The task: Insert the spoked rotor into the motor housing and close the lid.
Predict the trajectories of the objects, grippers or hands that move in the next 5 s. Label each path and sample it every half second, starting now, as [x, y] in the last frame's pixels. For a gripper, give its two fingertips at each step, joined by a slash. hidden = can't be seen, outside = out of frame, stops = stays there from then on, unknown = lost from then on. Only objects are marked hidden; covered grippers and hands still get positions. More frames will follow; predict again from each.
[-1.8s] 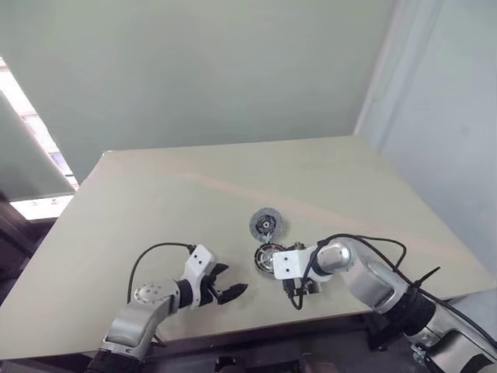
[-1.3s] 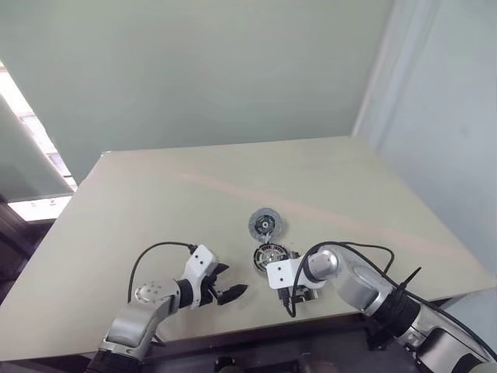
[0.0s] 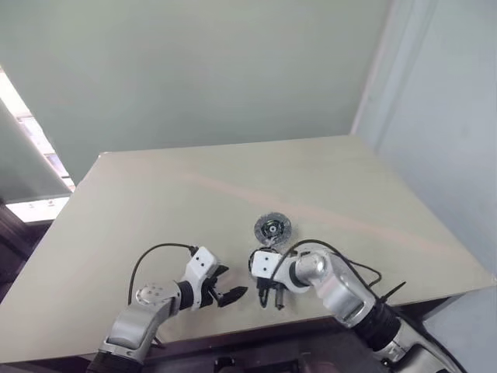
round motor housing with spoked rotor: [266, 264] [261, 272] stops
gray round motor lid: [273, 229] [284, 242] [290, 247] [292, 248] [289, 249] [287, 249] [287, 249] [287, 249] [278, 254] [260, 268] [260, 269]
left gripper: [229, 268]/[248, 288] [211, 262]/[230, 281] [208, 263]/[228, 282] [209, 263]/[229, 283] [207, 262]/[227, 282] [208, 261]/[228, 280] [210, 263]/[231, 279] [214, 264]/[231, 276] [219, 266]/[227, 271] [222, 267]/[224, 269] [224, 266]/[225, 268]
right gripper: [253, 257]/[268, 284] [252, 259]/[258, 288] [254, 257]/[252, 288] [252, 258]/[243, 288] [244, 261]/[224, 290] [255, 253]/[237, 276] [293, 228]/[289, 243] [311, 228]/[313, 236] [296, 249]/[291, 257] [281, 247]/[266, 266] [275, 248]/[264, 271]

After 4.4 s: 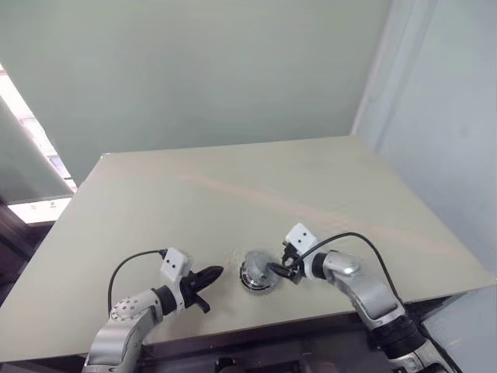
left gripper: [222, 267]/[224, 269] [224, 267]/[225, 268] [225, 266]/[227, 267] [225, 267]/[227, 268] [225, 268]/[227, 270] [227, 268]/[228, 270] [230, 268]/[231, 270] [231, 268]/[233, 270] [233, 267]/[235, 269] [245, 276]/[247, 277] [246, 273]/[248, 274]
right gripper: [282, 246]/[266, 265] [276, 248]/[265, 270] [270, 249]/[263, 274] [262, 255]/[258, 282] [258, 256]/[256, 283] [256, 256]/[255, 282] [254, 258]/[252, 282] [255, 259]/[251, 281] [256, 260]/[252, 282] [256, 260]/[252, 283] [257, 263]/[252, 289]

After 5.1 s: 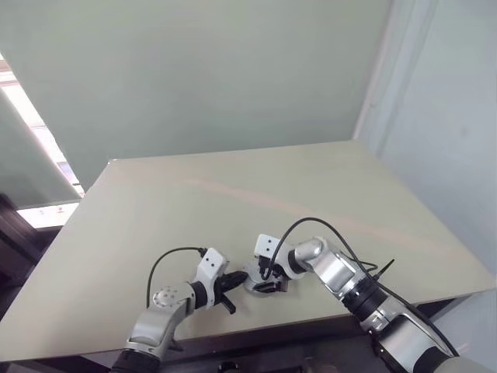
round motor housing with spoked rotor: [262, 278] [262, 278] [262, 277] [262, 277] [259, 279] [253, 280] [251, 280] [249, 280] [239, 278] [231, 266] [226, 247]
gray round motor lid: [262, 275] [262, 275] [262, 274] [262, 274] [258, 276] [253, 277] [251, 277] [248, 276] [238, 275] [230, 263] [225, 242]
left gripper: [247, 273]/[248, 274] [247, 272]/[249, 273] [248, 271]/[249, 273] [248, 271]/[249, 273] [244, 270]/[246, 272] [240, 268]/[242, 270] [239, 268]/[240, 269] [237, 267]/[238, 269] [223, 253]/[211, 257] [209, 243]/[200, 252] [199, 236]/[204, 253]
right gripper: [257, 263]/[252, 288] [267, 254]/[262, 263] [276, 255]/[268, 250] [280, 273]/[268, 259] [274, 278]/[262, 263] [267, 281]/[256, 266] [265, 281]/[258, 270] [262, 281]/[259, 273] [254, 280]/[251, 272] [247, 269]/[245, 261] [243, 250]/[241, 242]

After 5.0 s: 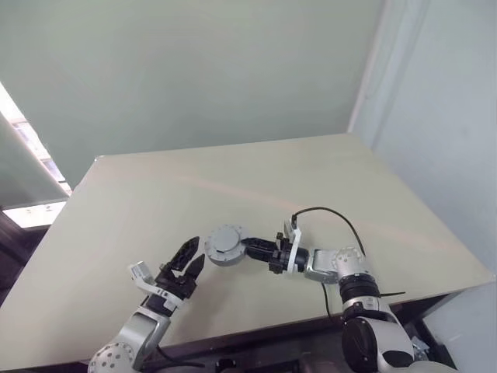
round motor housing with spoked rotor: [226, 247] [225, 249] [224, 249] [224, 249] [223, 249] [182, 241] [170, 247] [169, 253] [169, 256] stops
gray round motor lid: [225, 242] [224, 244] [223, 245] [223, 245] [222, 246] [182, 238] [169, 245] [168, 250] [167, 252] stops
left gripper: [199, 236]/[204, 253] [215, 232]/[220, 256] [223, 237]/[224, 257] [225, 239]/[225, 257] [223, 239]/[223, 257] [185, 231]/[186, 249] [174, 238]/[174, 255] [168, 241]/[170, 259] [160, 240]/[164, 260] [156, 228]/[172, 241] [182, 217]/[210, 221]
right gripper: [243, 250]/[241, 242] [241, 251]/[238, 242] [241, 252]/[238, 243] [241, 252]/[238, 241] [243, 239]/[238, 232] [263, 237]/[250, 256] [266, 239]/[252, 265] [264, 240]/[251, 268] [264, 242]/[251, 269] [268, 237]/[254, 262] [288, 228]/[271, 247]

